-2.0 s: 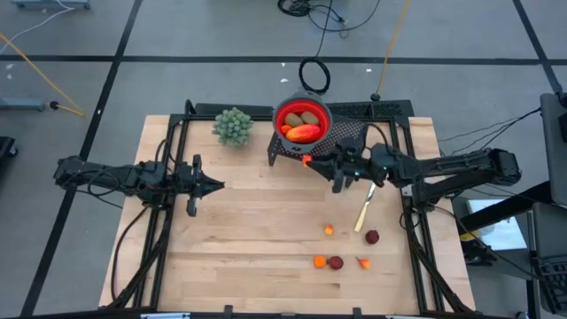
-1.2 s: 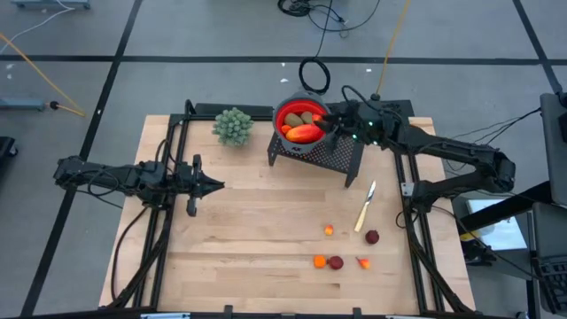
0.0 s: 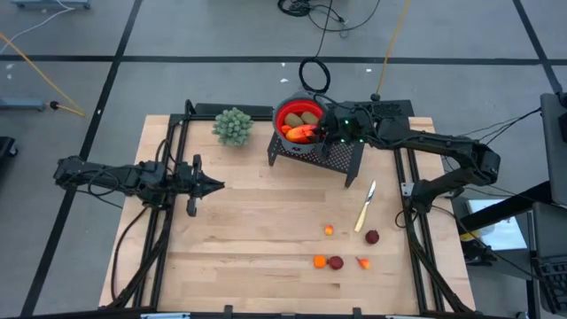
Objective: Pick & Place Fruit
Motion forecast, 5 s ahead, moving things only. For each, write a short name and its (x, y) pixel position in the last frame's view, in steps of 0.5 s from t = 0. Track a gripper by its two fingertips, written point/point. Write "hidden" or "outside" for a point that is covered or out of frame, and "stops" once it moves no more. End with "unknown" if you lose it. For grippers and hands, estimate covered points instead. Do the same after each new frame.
robot's right gripper: (308, 136)/(310, 131) (307, 137)/(311, 130) (318, 141)/(321, 135) (329, 173)/(329, 172) (352, 213)/(352, 213) (374, 228)/(374, 227) (380, 241)/(380, 241) (381, 241)/(380, 240) (385, 246)/(376, 238) (383, 244)/(370, 233) (381, 242)/(368, 232)

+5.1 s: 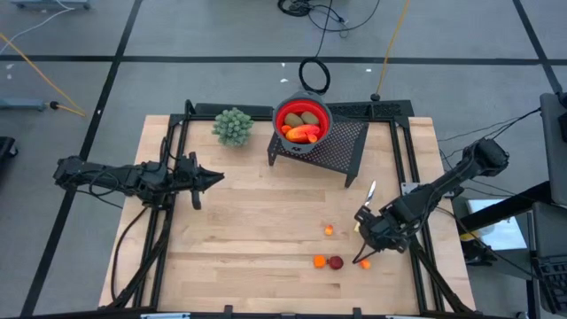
dark red pomegranate: hidden hidden hidden hidden (360, 239) (346, 245) (338, 232) (327, 186) (322, 159) (322, 154) (324, 128)
robot's right gripper: (380, 242)/(367, 231) (375, 239)/(363, 229) (373, 239)/(362, 231) (372, 239)/(364, 231) (359, 248)/(352, 236) (345, 256)/(336, 241) (347, 250)/(336, 234) (328, 184)/(324, 176) (326, 155)/(323, 155) (321, 161)/(323, 151) (320, 133)/(327, 122)

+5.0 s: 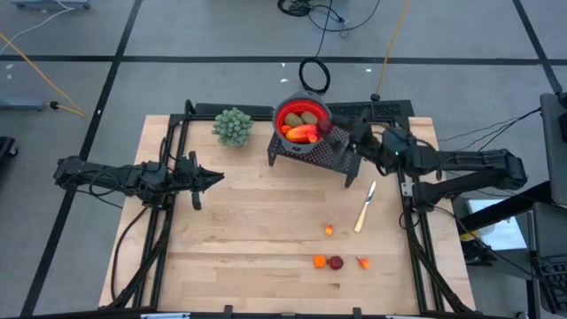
dark red pomegranate: (324, 127) (321, 109) (307, 108) (309, 114) (308, 117) stops
robot's right gripper: (321, 131)/(328, 120) (318, 113)/(325, 103) (303, 114)/(309, 104) (306, 119)/(312, 110) (308, 120)/(314, 112) (307, 121)/(314, 110) (317, 125)/(321, 116) (330, 159)/(330, 159) (339, 201)/(339, 201) (343, 229)/(343, 228) (347, 247)/(347, 247)

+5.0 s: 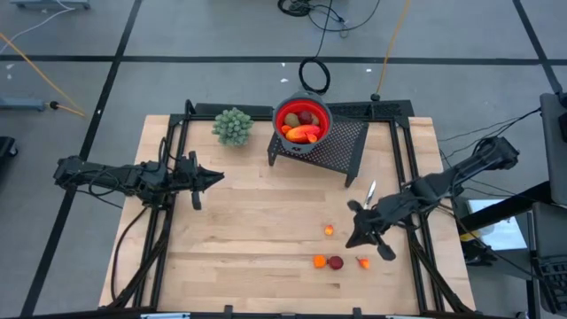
robot's right gripper: (347, 247)/(347, 247) (346, 263)/(346, 263) (341, 264)/(341, 264) (339, 264)/(339, 263) (342, 269)/(338, 257) (341, 269)/(337, 255) (338, 270)/(334, 254) stops

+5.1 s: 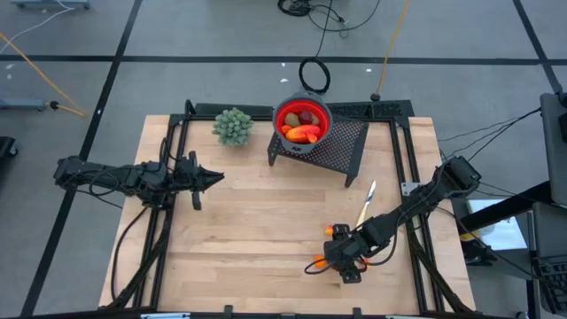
red pomegranate: hidden hidden hidden (333, 254) (326, 237) (323, 232) (322, 217) (323, 194) (321, 175) (320, 139) (326, 113)
robot's right gripper: (336, 270)/(333, 251) (336, 268)/(333, 250) (336, 266)/(333, 252) (335, 262)/(332, 250) (328, 244)/(324, 231) (325, 239)/(319, 225) (323, 226)/(318, 212) (329, 192)/(321, 187) (321, 186)/(317, 176) (315, 142)/(322, 131) (323, 114)/(332, 106)

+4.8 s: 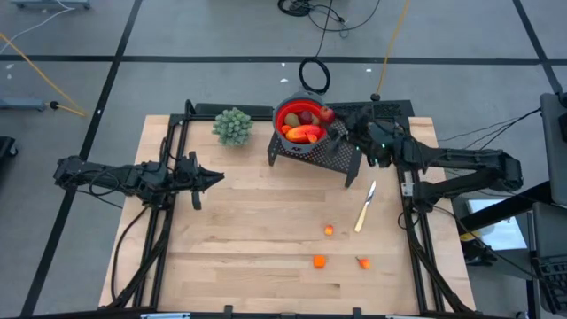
robot's right gripper: (322, 120)/(330, 111) (321, 114)/(329, 106) (315, 120)/(322, 112) (313, 117)/(321, 110) (314, 122)/(321, 115) (313, 123)/(322, 115) (317, 120)/(325, 112) (333, 137)/(333, 137) (346, 167)/(346, 167) (348, 198)/(348, 198) (341, 234)/(341, 233)

